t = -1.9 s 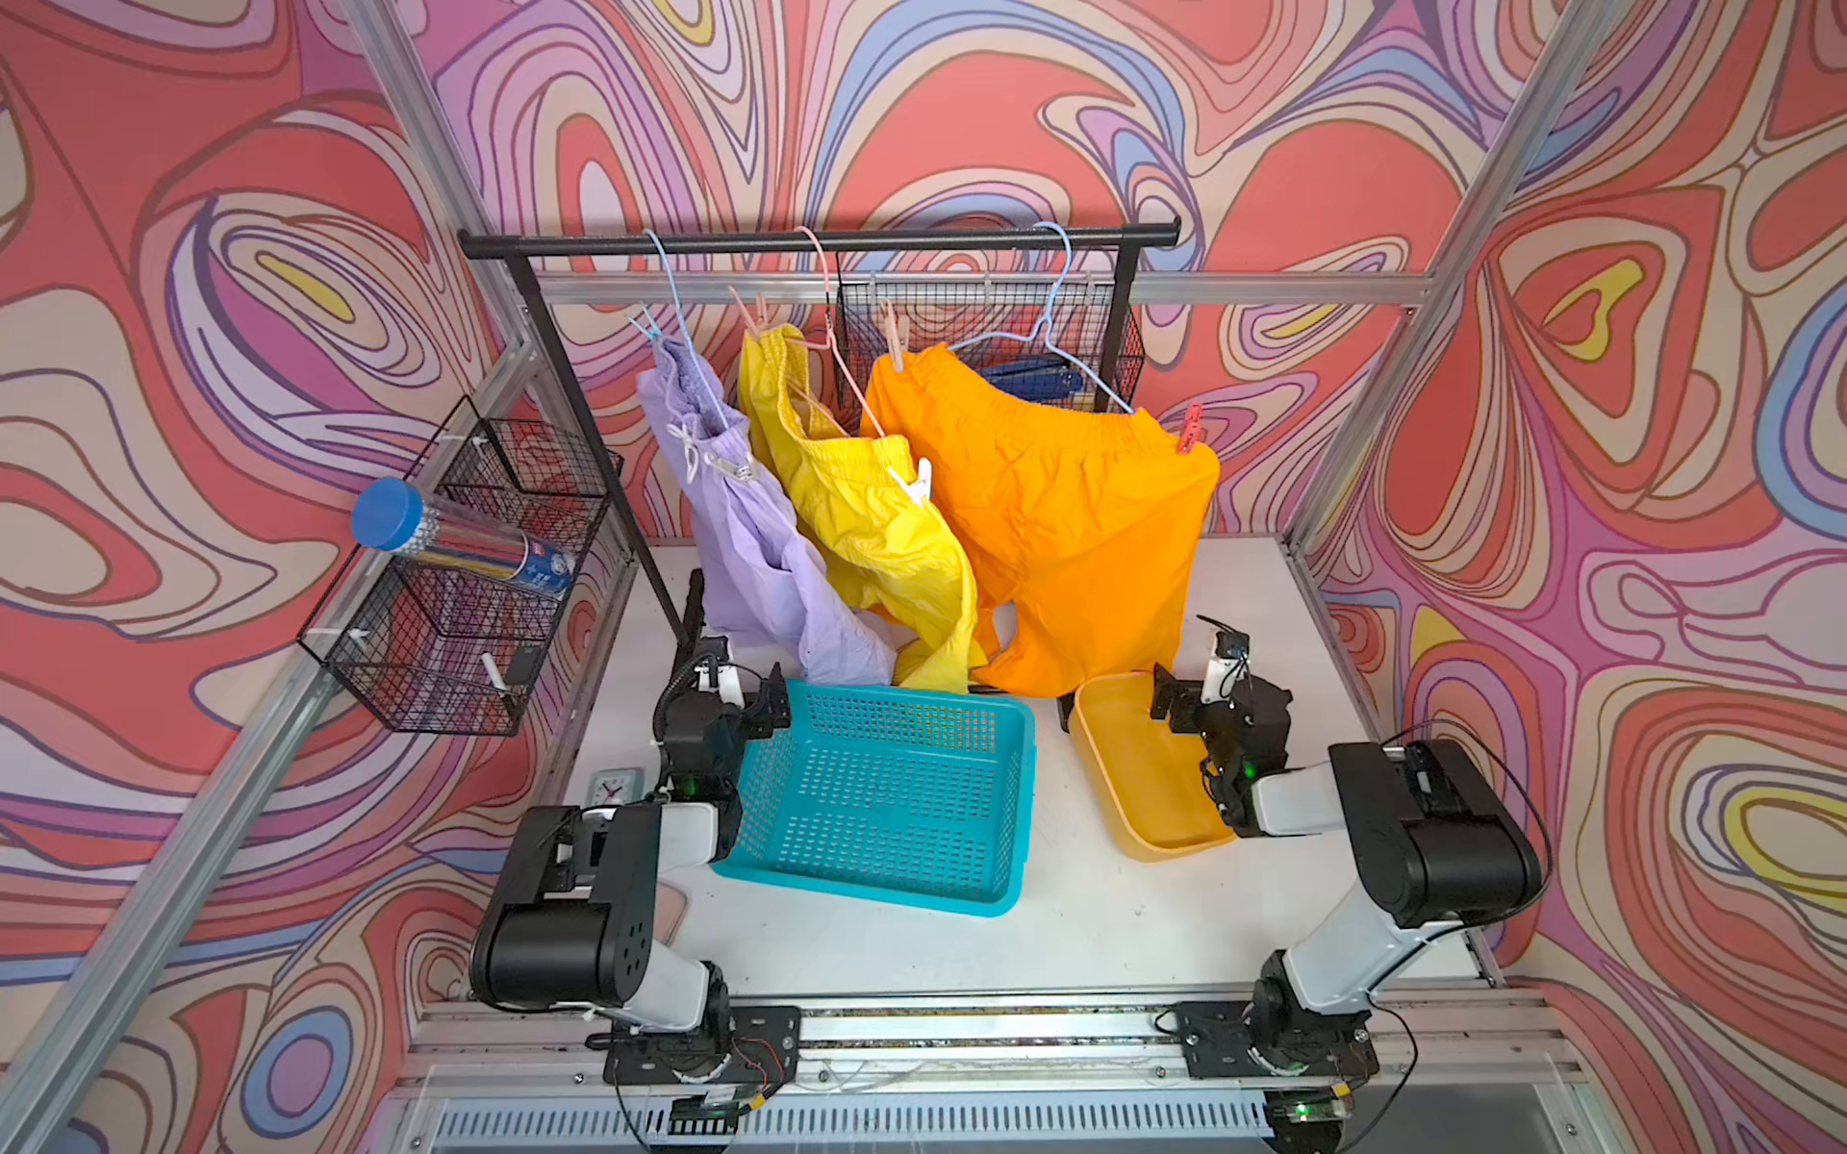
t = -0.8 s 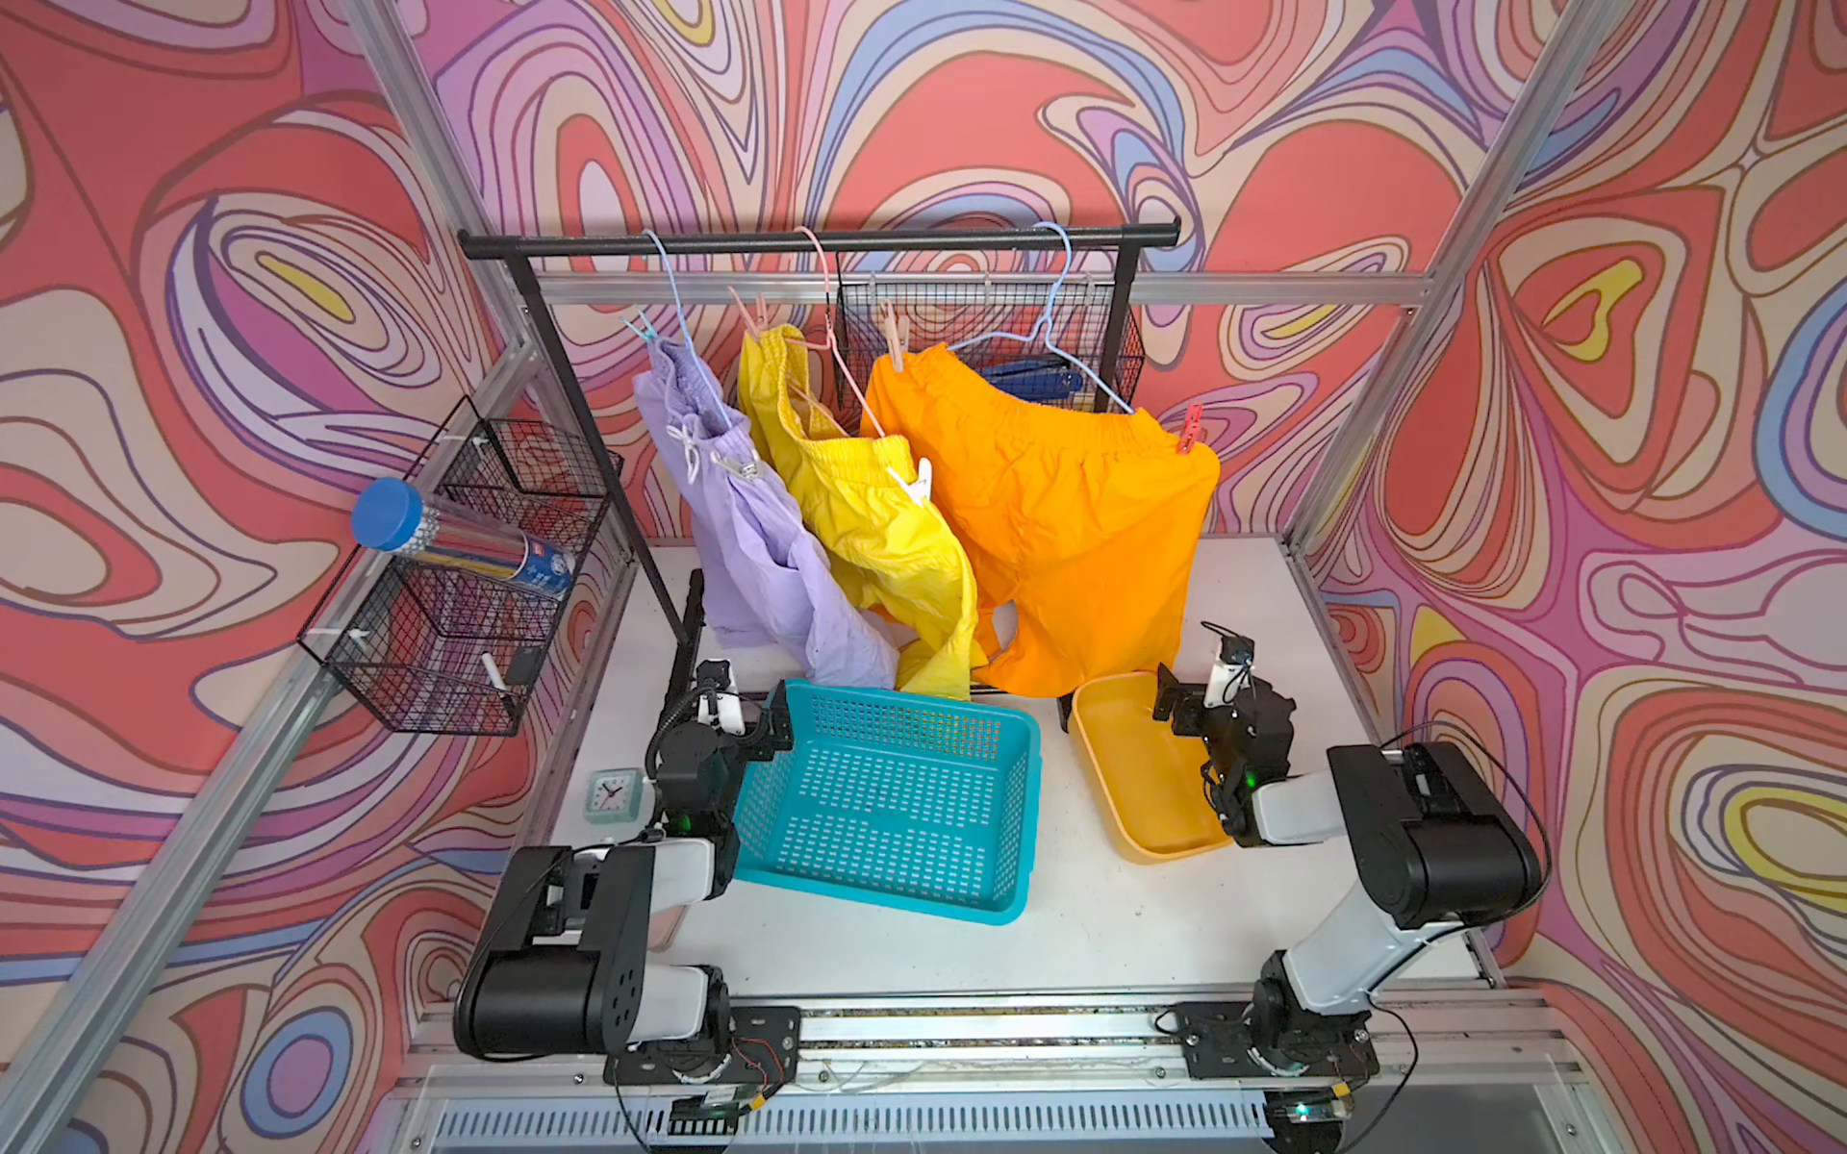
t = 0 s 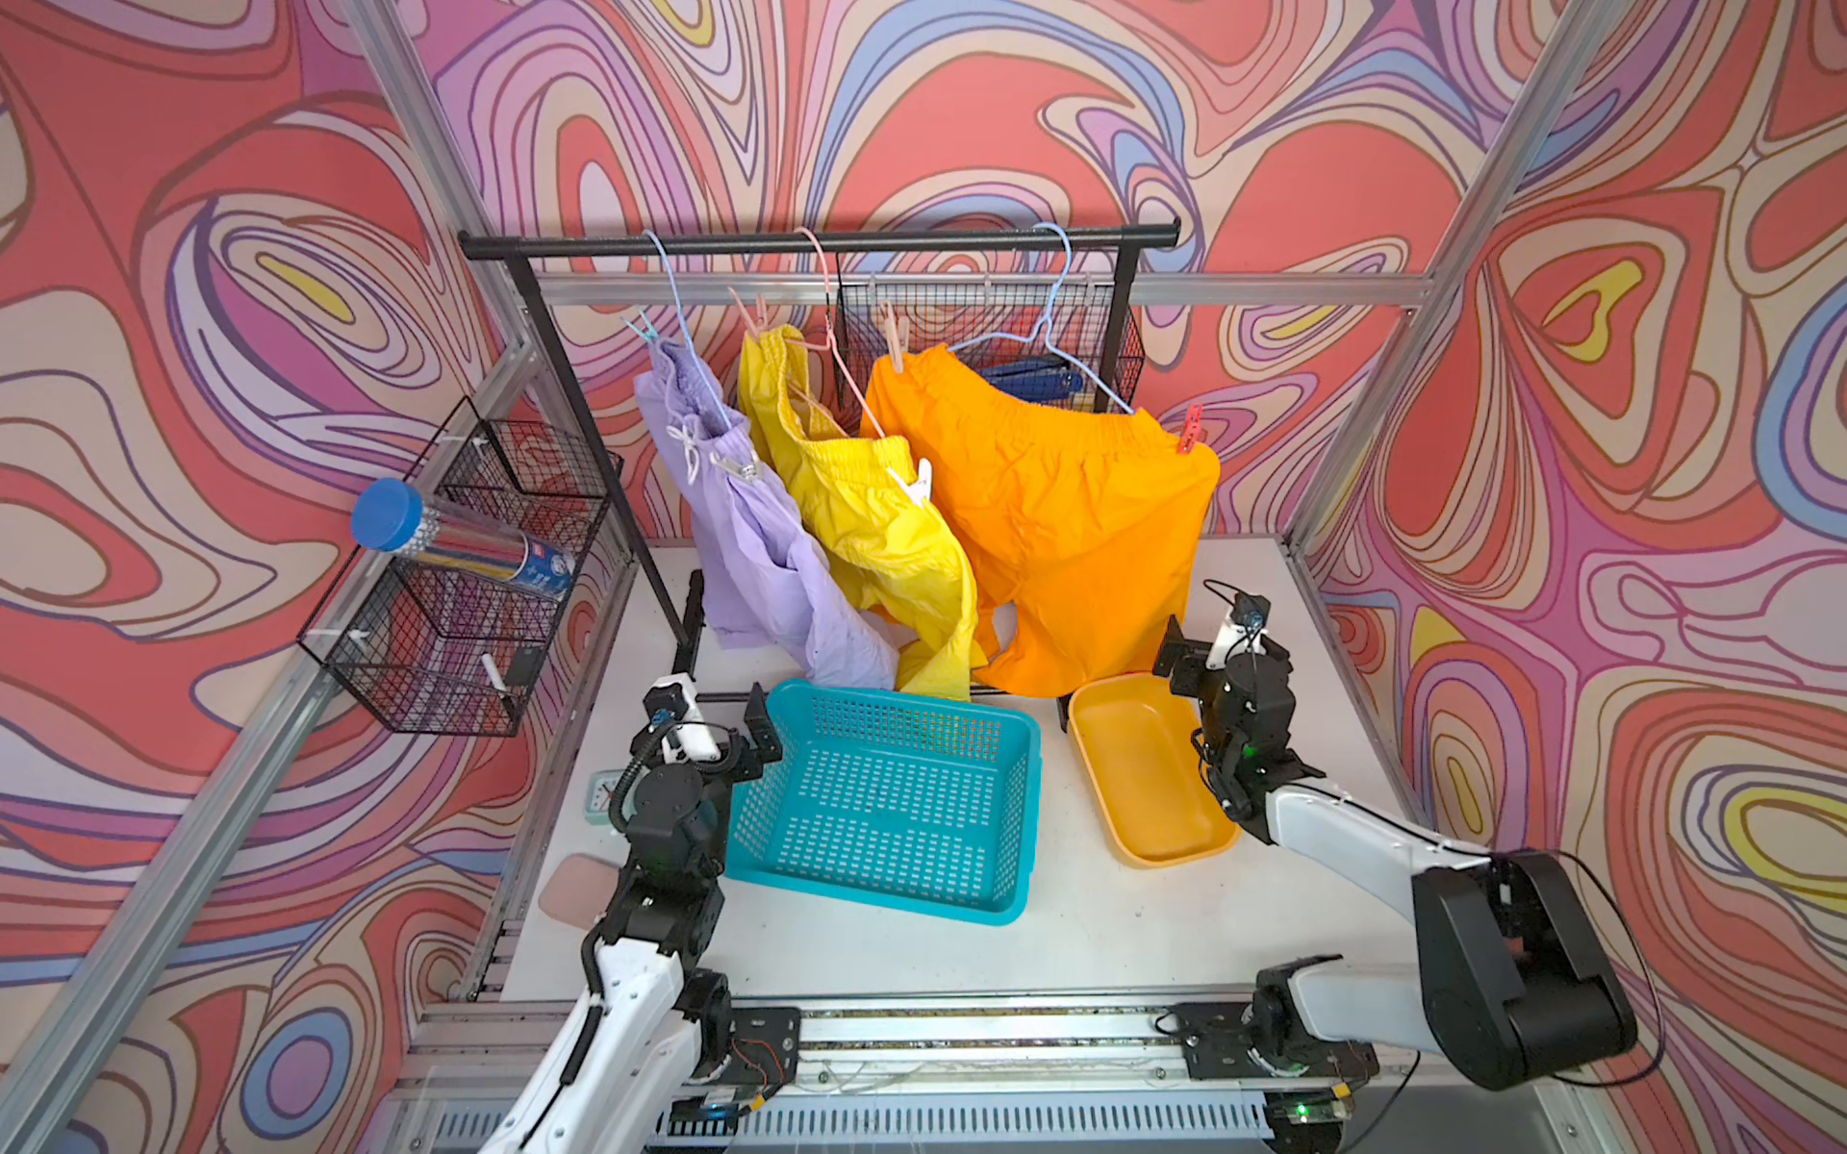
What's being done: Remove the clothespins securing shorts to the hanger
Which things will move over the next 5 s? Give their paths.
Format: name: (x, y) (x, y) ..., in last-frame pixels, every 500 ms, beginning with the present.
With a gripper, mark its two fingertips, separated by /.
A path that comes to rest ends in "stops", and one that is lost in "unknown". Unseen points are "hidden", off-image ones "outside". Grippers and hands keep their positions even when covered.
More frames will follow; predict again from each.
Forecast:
teal plastic basket: (883, 799) (883, 799) (883, 799) (914, 771) (947, 775) (961, 799) stops
robot's left gripper: (676, 700)/(756, 685) (678, 699)/(757, 675) (735, 762)/(781, 745) (776, 769)/(783, 766) (803, 784)/(813, 782) (807, 808)/(827, 804) (757, 797)/(830, 778) (712, 736)/(785, 712) (712, 617)/(790, 590) (736, 542)/(813, 507) (759, 530)/(803, 510)
robot's right gripper: (1171, 619)/(1247, 630) (1156, 611)/(1226, 623) (1136, 618)/(1199, 625) (1130, 619)/(1190, 623) (1129, 618)/(1190, 622) (1127, 619)/(1189, 623) (1123, 621)/(1186, 625) stops

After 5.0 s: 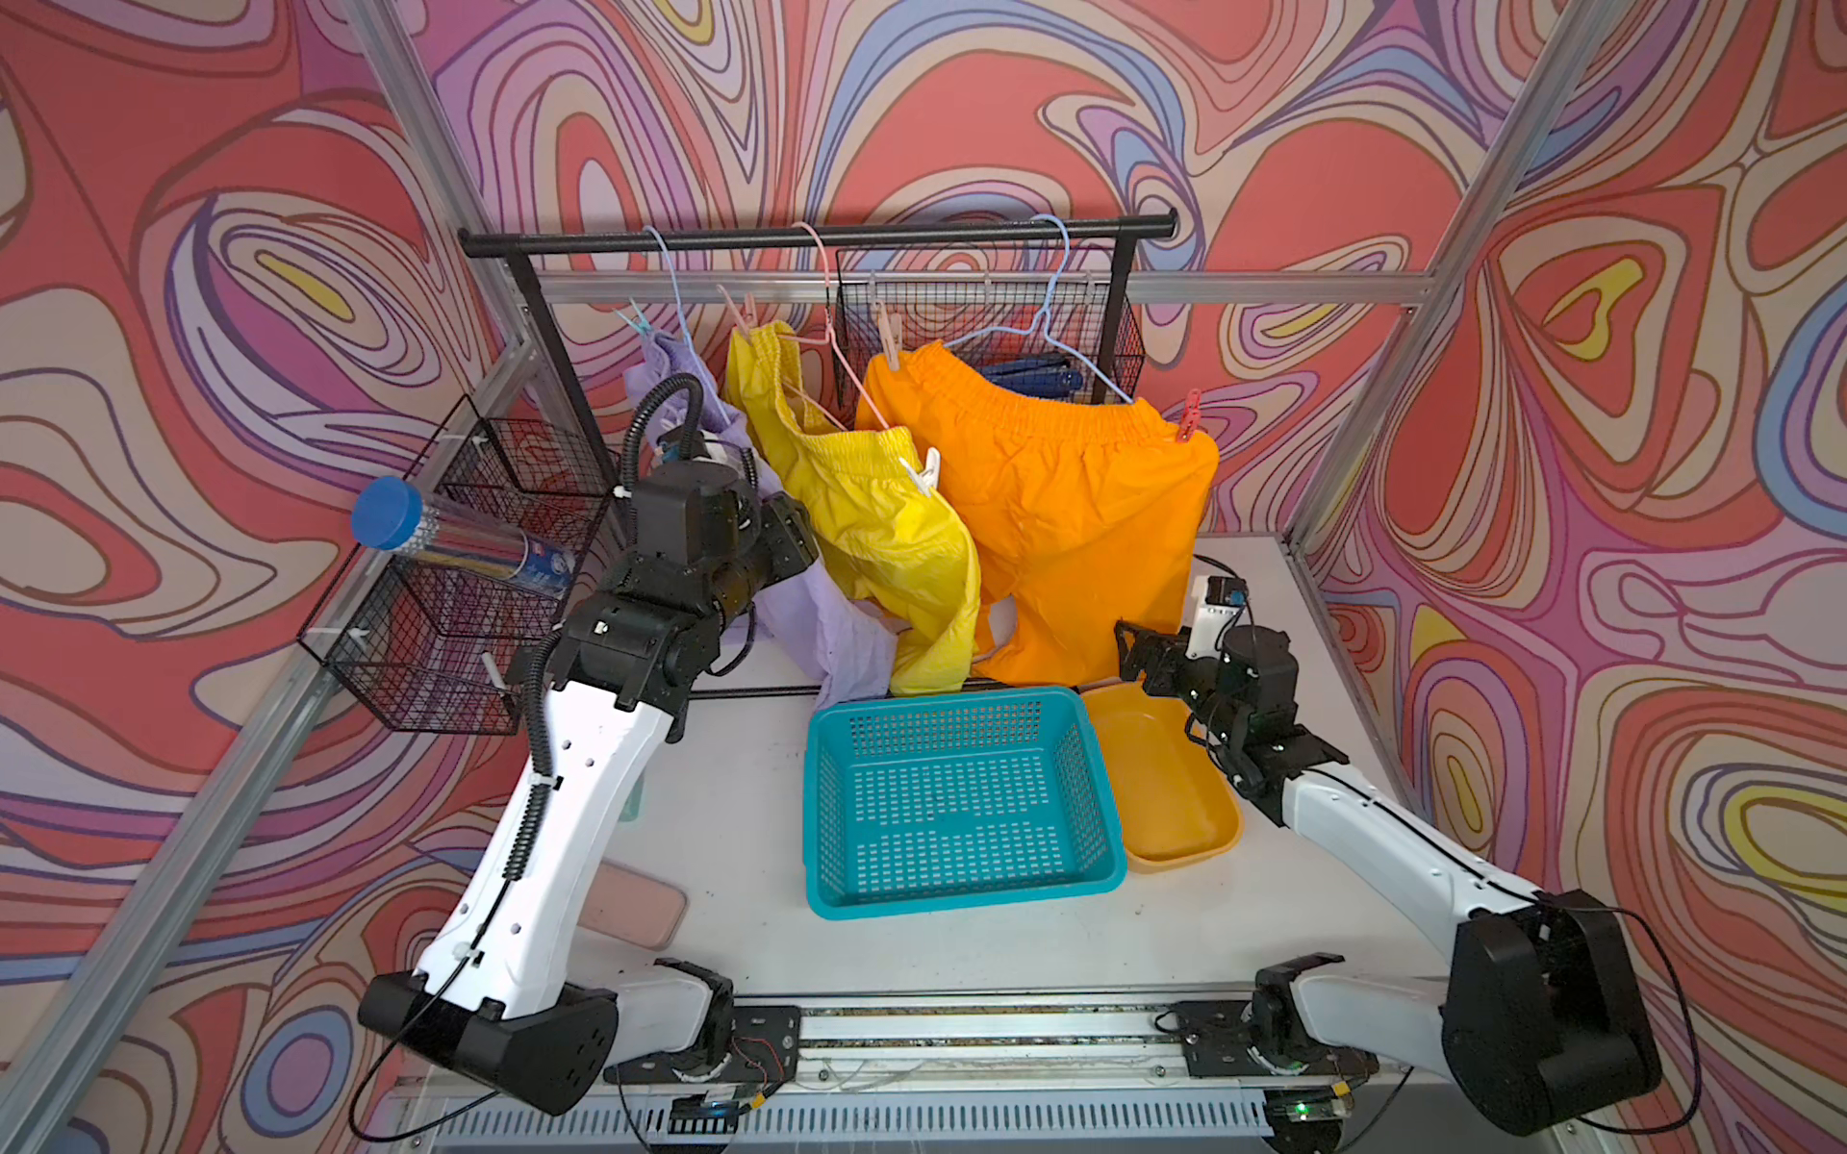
purple shorts: (759, 537) (770, 539) (778, 535) (756, 515) (731, 516) (731, 555) (721, 599) (720, 635) (748, 661) (804, 671) (913, 650)
light blue wire hanger: (681, 358) (688, 355) (700, 351) (689, 311) (667, 291) (671, 352) (662, 436) (664, 497) (709, 517) (779, 518) (898, 481)
white clothespin: hidden hidden hidden hidden (641, 441) (645, 492) (636, 577) (631, 652) (646, 695) (678, 715) (746, 688)
teal clothespin: (638, 323) (658, 305) (702, 289) (705, 226) (689, 205) (697, 262) (691, 333) (711, 379) (800, 382) (919, 373) (1096, 342)
robot's left gripper: (758, 530)/(804, 509) (768, 527)/(780, 522) (753, 534)/(756, 533) (733, 516)/(737, 515) (705, 498)/(710, 497) (687, 556)/(691, 555) (671, 642)/(676, 641) (653, 695)/(658, 694) (683, 737)/(687, 737) (680, 808)/(684, 810) (773, 760)/(775, 763)

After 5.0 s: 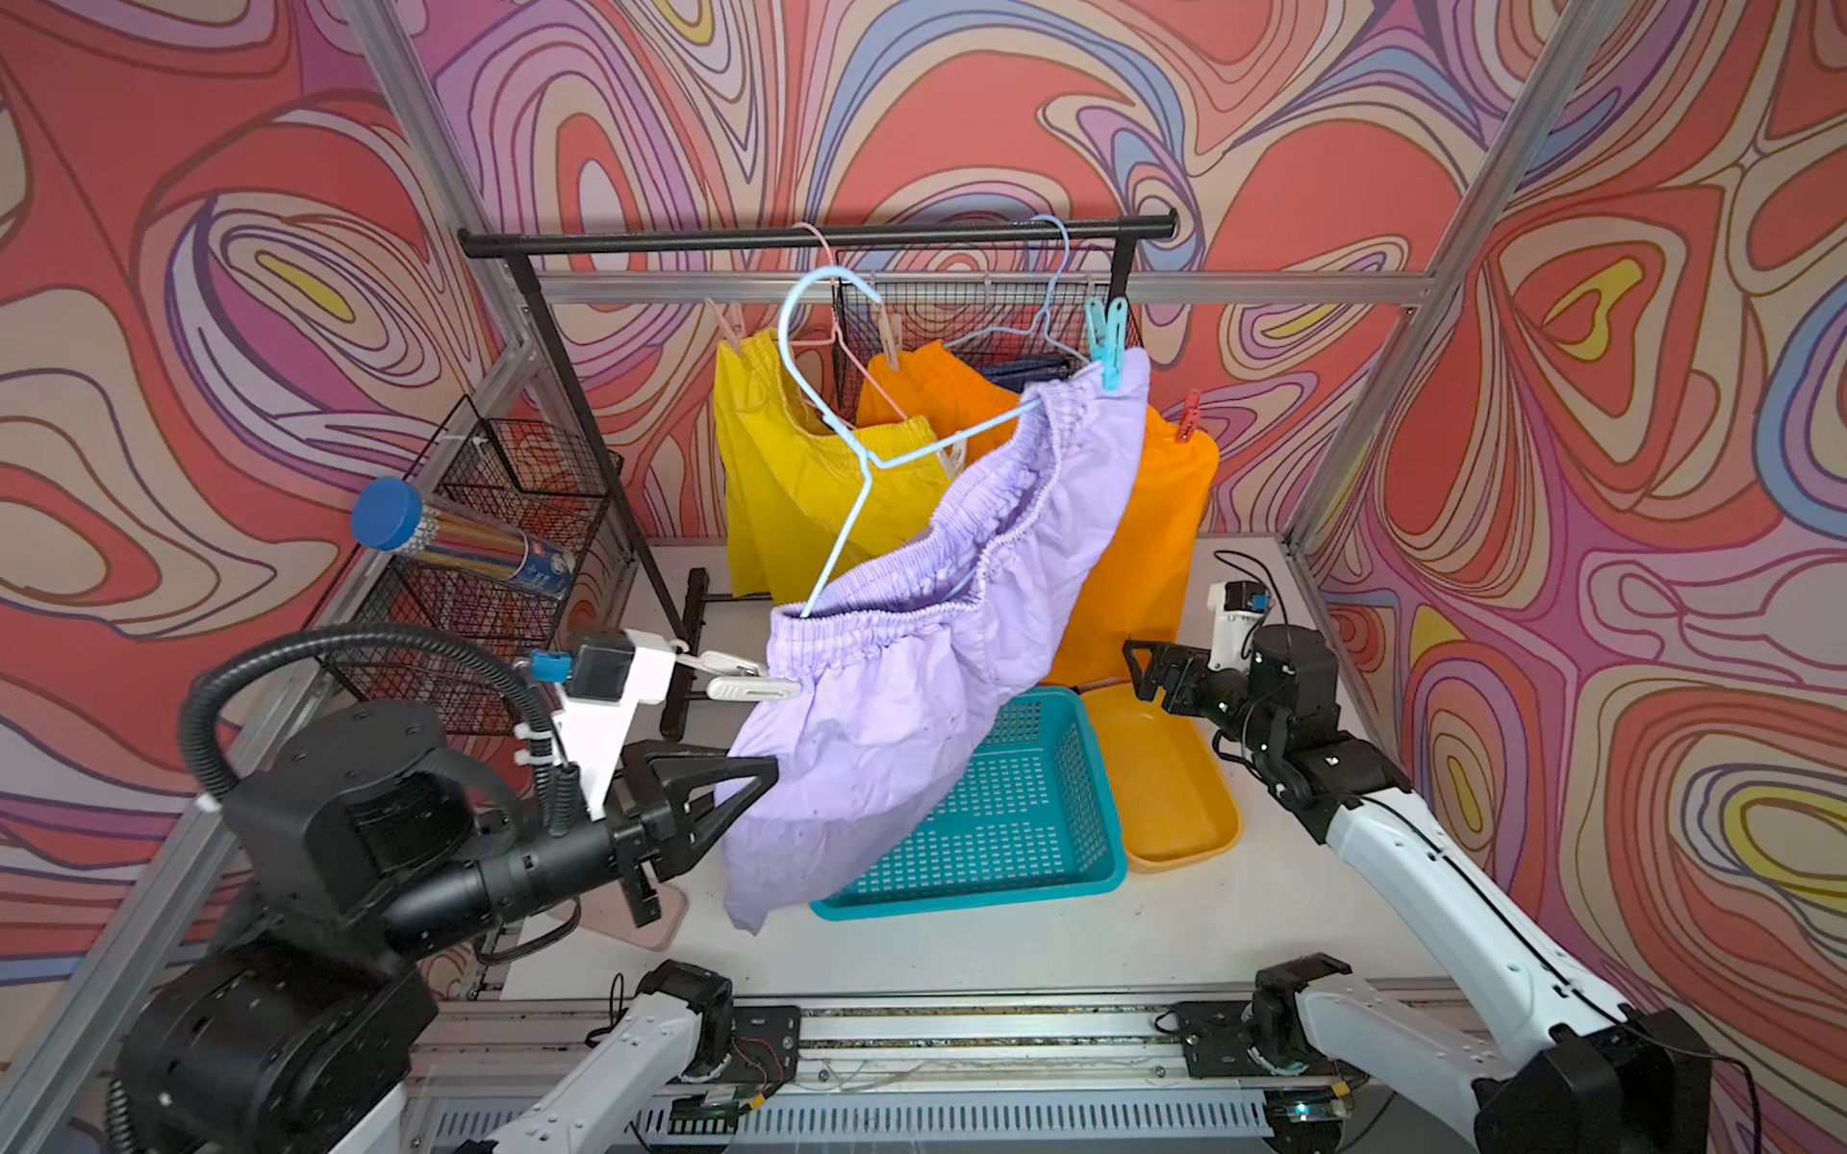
purple shorts: (921, 649) (937, 737) (947, 793) (945, 802) (942, 807) (939, 811) stops
light blue wire hanger: (906, 479) (949, 585) (979, 651) (990, 661) (996, 664) (1008, 670) (1016, 675) (1018, 680) stops
white clothespin: (750, 687) (804, 724) (847, 745) (873, 741) (881, 731) (895, 731) (903, 736) (900, 743) stops
teal clothespin: (1108, 340) (1110, 497) (1111, 598) (1111, 624) hidden hidden hidden hidden hidden hidden hidden
robot's left gripper: (781, 758)/(783, 761) (820, 799)/(822, 801) (853, 812)/(856, 814) (868, 810)/(870, 812) (870, 791)/(872, 792) (888, 797)/(891, 799) (887, 796)/(889, 797) (888, 765)/(915, 788) (875, 731)/(924, 771) (864, 720)/(918, 753) (864, 728)/(917, 751)
robot's right gripper: (1125, 646)/(1184, 654) (1149, 654)/(1213, 660) (1153, 633)/(1204, 638) (1087, 618)/(1127, 613) (1024, 624)/(1056, 606) (976, 635)/(997, 616) (989, 620)/(991, 618) (989, 634)/(991, 632) stops

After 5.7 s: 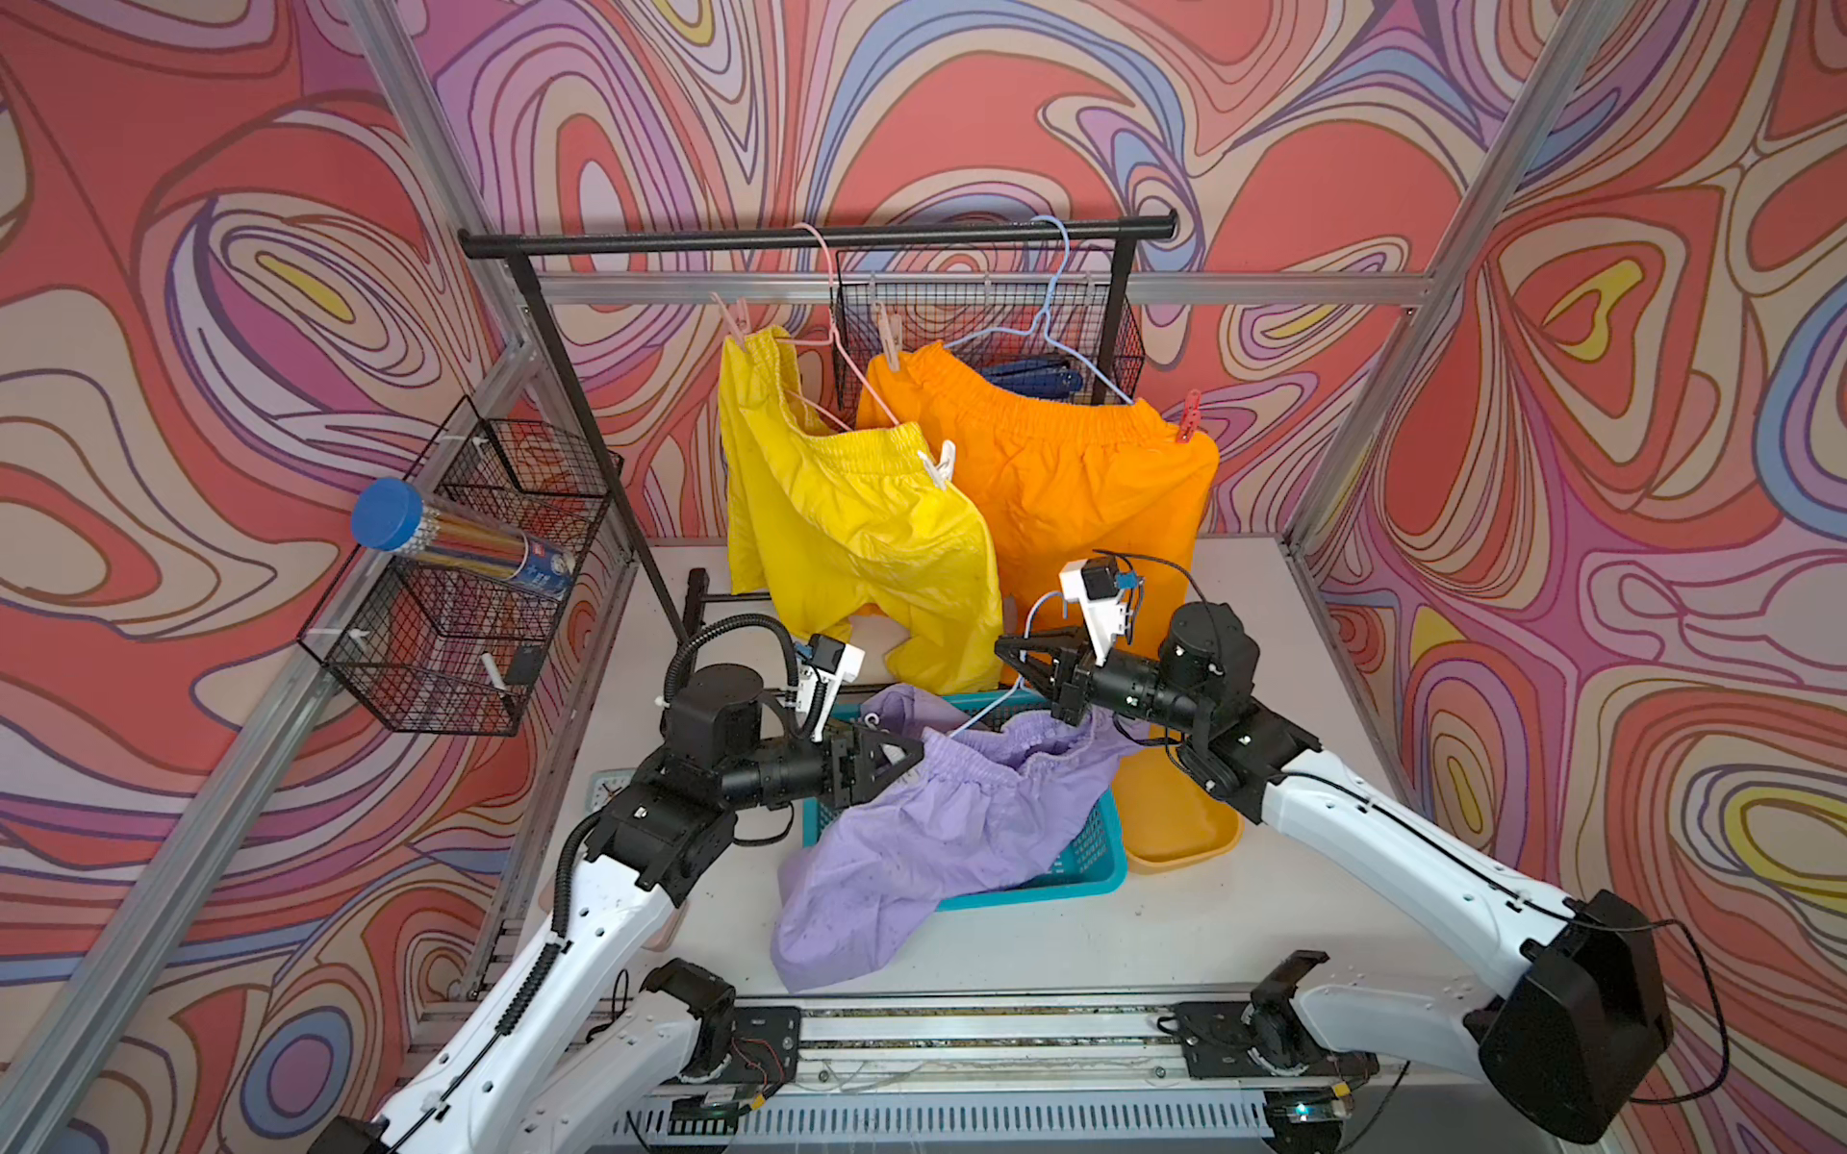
light blue wire hanger: (1022, 695) (1004, 699) (986, 702) (955, 715) (950, 744) (950, 752) stops
white clothespin: (892, 750) (883, 738) (875, 726) (857, 739) (861, 759) (868, 765) (876, 763) (906, 756) (1017, 753) (1122, 724) (1153, 728)
robot's left gripper: (907, 745)/(923, 751) (909, 742)/(917, 745) (895, 696)/(905, 700) (861, 711)/(873, 716) (871, 749)/(882, 754) (885, 755)/(895, 760) (888, 750)/(899, 755) (911, 748)/(923, 753) (1023, 750)/(1035, 758) (1139, 721)/(1150, 728) (1173, 720)/(1185, 728)
robot's right gripper: (996, 646)/(998, 643) (996, 647)/(998, 644) (973, 653)/(974, 651) (918, 674)/(919, 672) (912, 702)/(914, 700) (918, 714)/(940, 697) (925, 739)/(954, 715) (941, 735)/(972, 710) (1080, 670)/(1144, 655) (1181, 663)/(1267, 667) (1195, 670)/(1281, 677)

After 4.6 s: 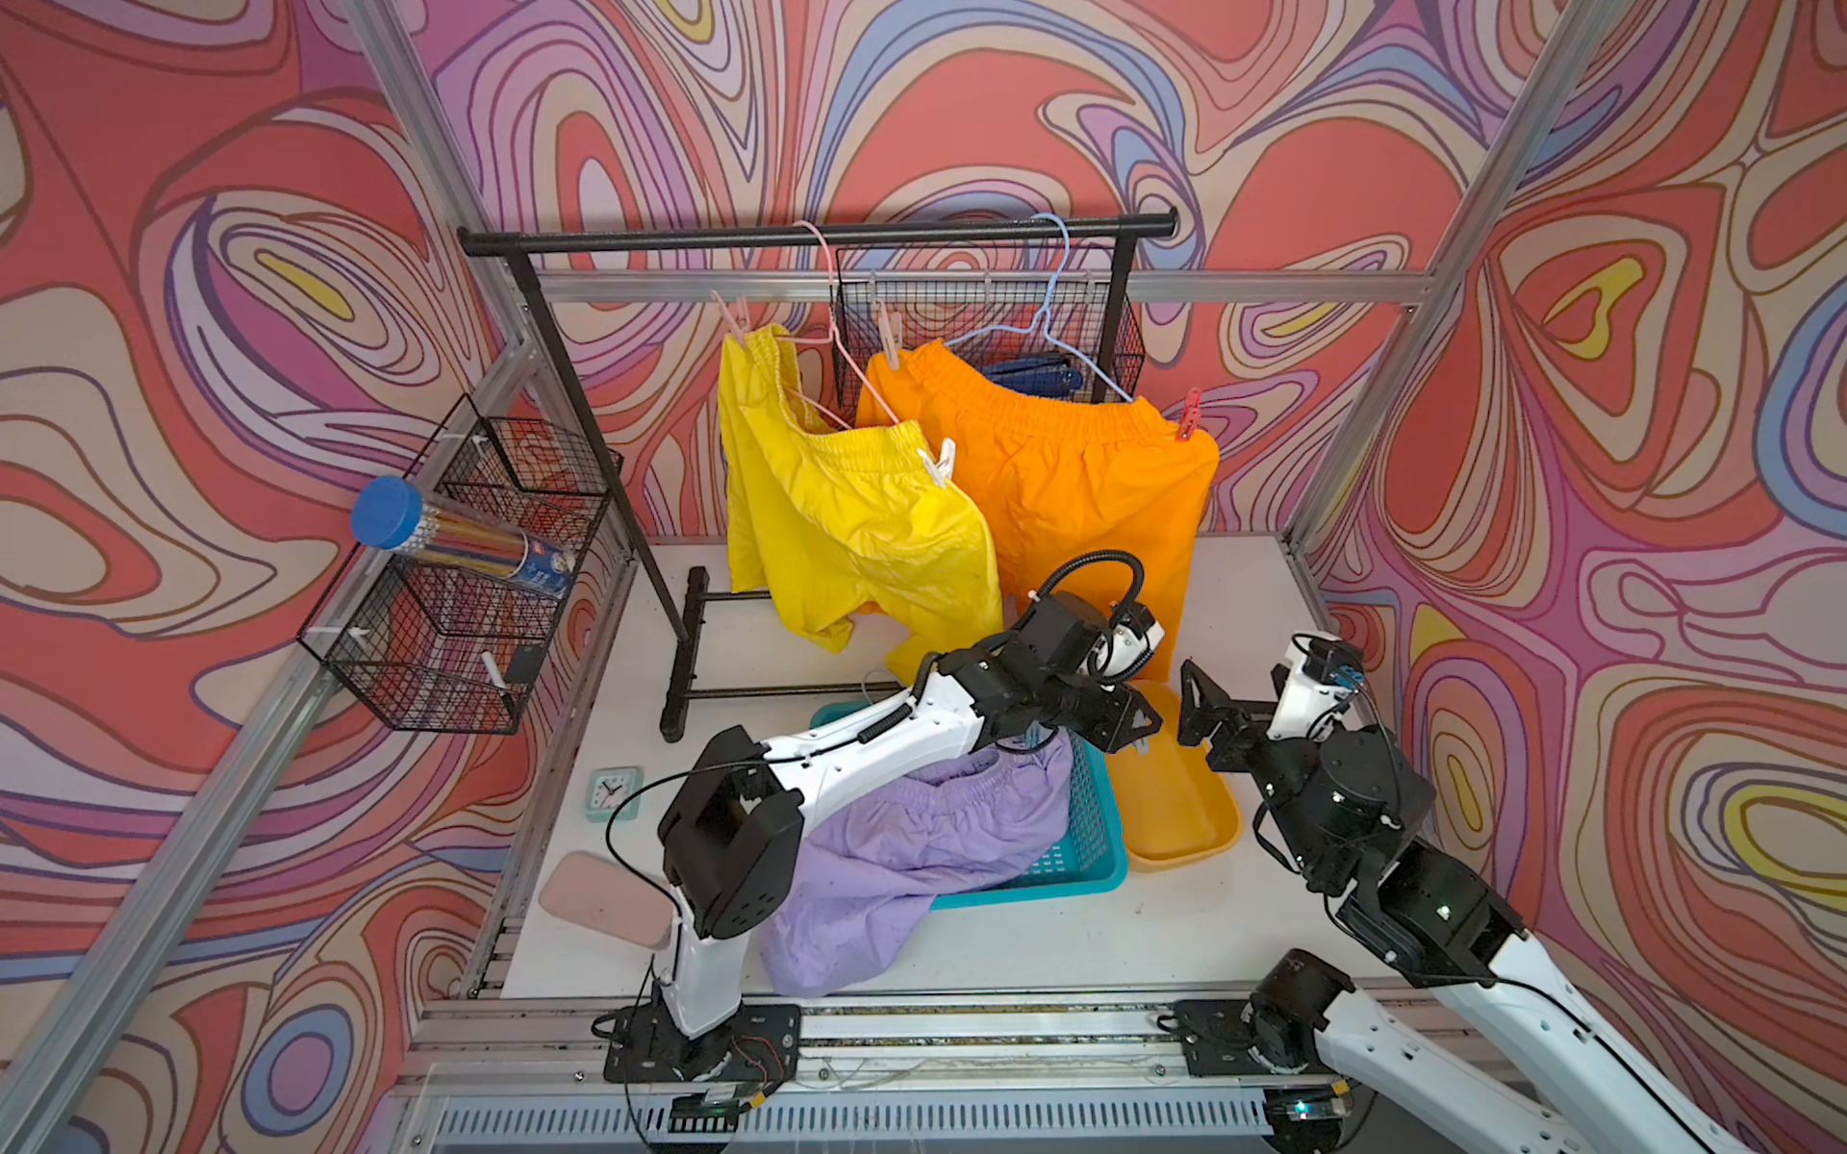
white clothespin: (1143, 718) (1156, 730) (1169, 742) (1167, 802) stops
robot's left gripper: (1149, 720)/(1161, 727) (1174, 729)/(1186, 736) (1166, 737)/(1186, 747) (1143, 734)/(1194, 758) (1101, 742)/(1166, 776) (992, 722)/(1067, 739) (826, 732)/(902, 721) (839, 749)/(892, 736) (863, 724)/(894, 714) (872, 723)/(892, 717) (882, 713)/(887, 712)
robot's right gripper: (1186, 666)/(1272, 671) (1194, 670)/(1280, 677) (1194, 670)/(1280, 676) (1191, 671)/(1277, 677) (1184, 674)/(1268, 677) (1165, 675)/(1247, 673) (1159, 677)/(1241, 673) stops

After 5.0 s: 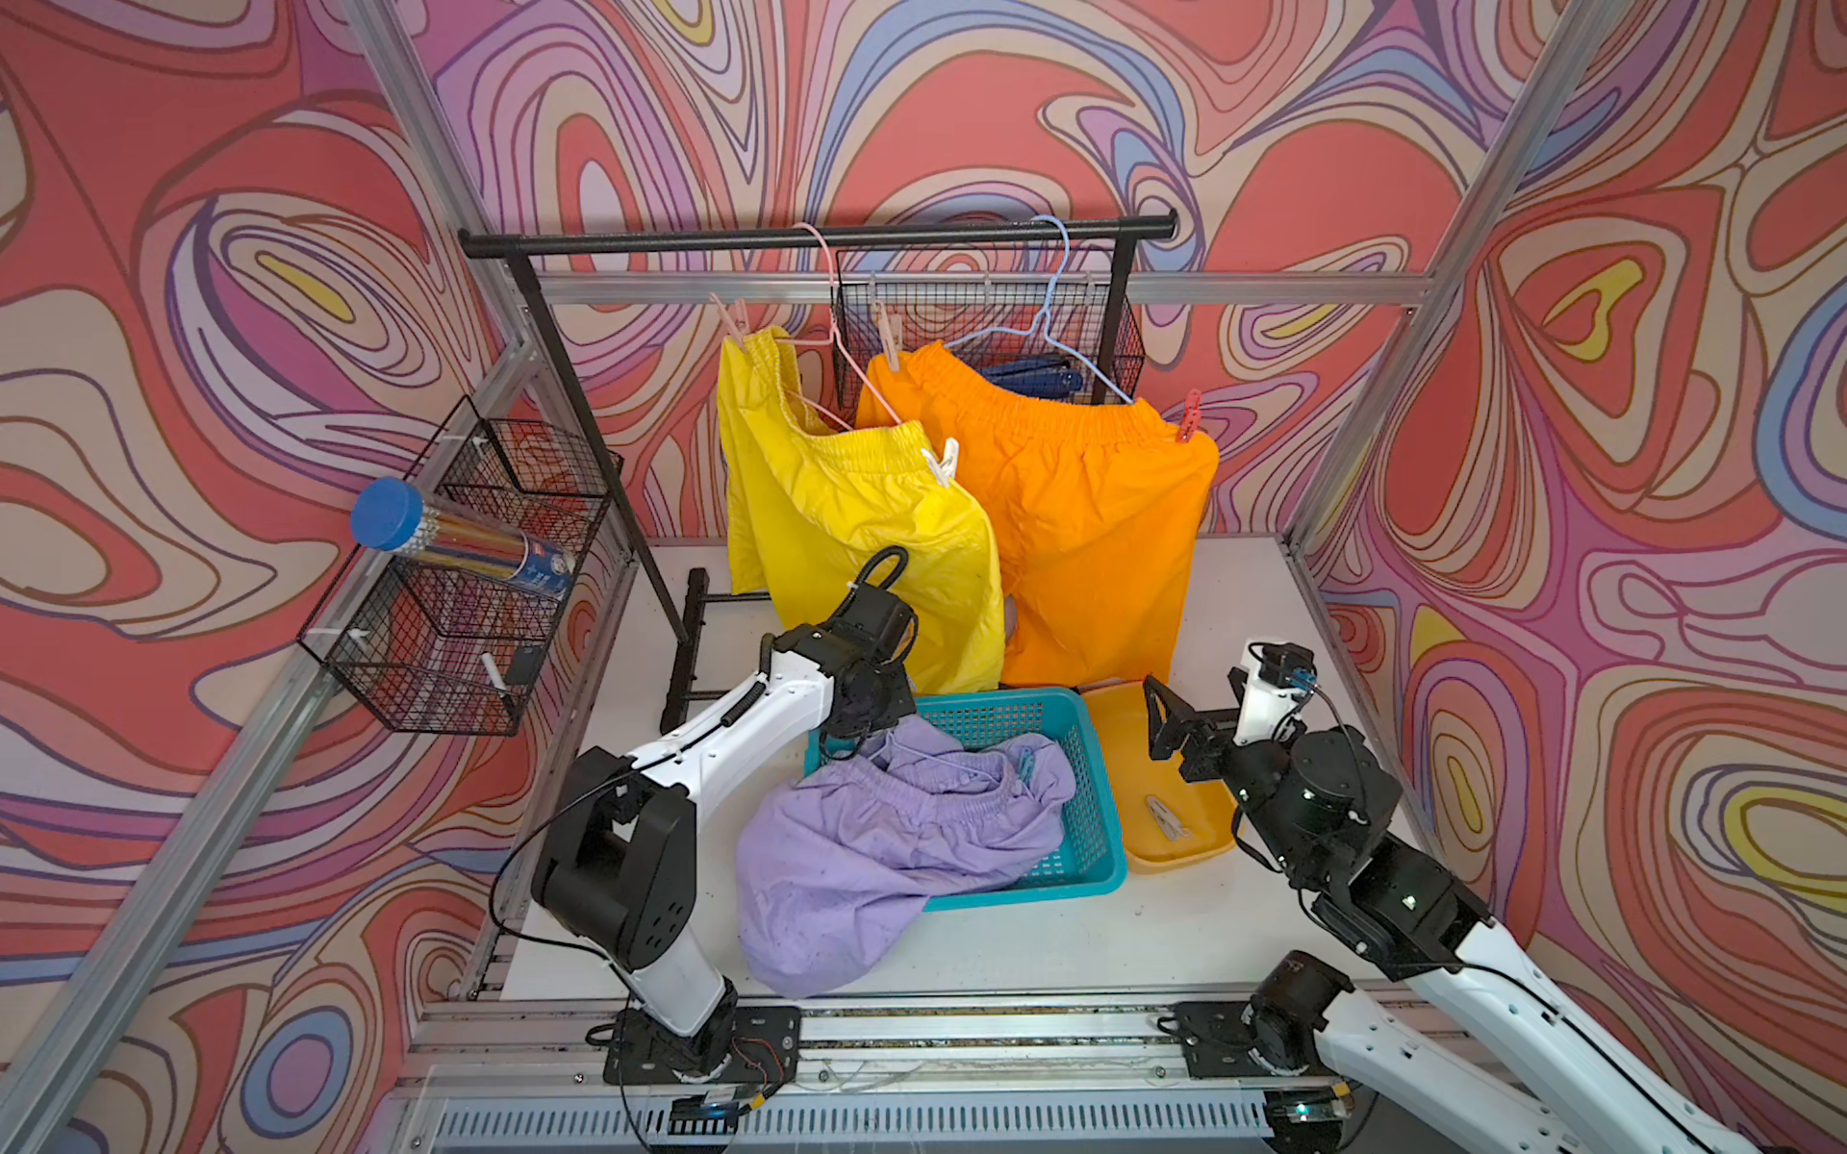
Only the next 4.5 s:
purple shorts: (889, 842) (888, 840) (886, 834) (895, 837) (915, 831) (925, 817) (935, 805) stops
light blue wire hanger: (932, 765) (921, 751) (906, 733) (923, 736) (961, 782) (991, 785) (1019, 787) stops
teal clothespin: (1027, 767) (1030, 751) (1030, 730) (1033, 704) stops
robot's left gripper: (882, 713)/(887, 712) (899, 696)/(903, 694) (884, 696)/(888, 697) (912, 694)/(916, 697) (981, 730)/(984, 734) (1033, 749)/(1035, 753) (1063, 773)/(1065, 778) stops
robot's right gripper: (1147, 679)/(1227, 673) (1118, 687)/(1195, 674) (1080, 682)/(1149, 668) (1059, 666)/(1120, 668) (1048, 682)/(1108, 699) (1046, 690)/(1101, 712) (1070, 679)/(1114, 705) (1082, 680)/(1113, 703) stops

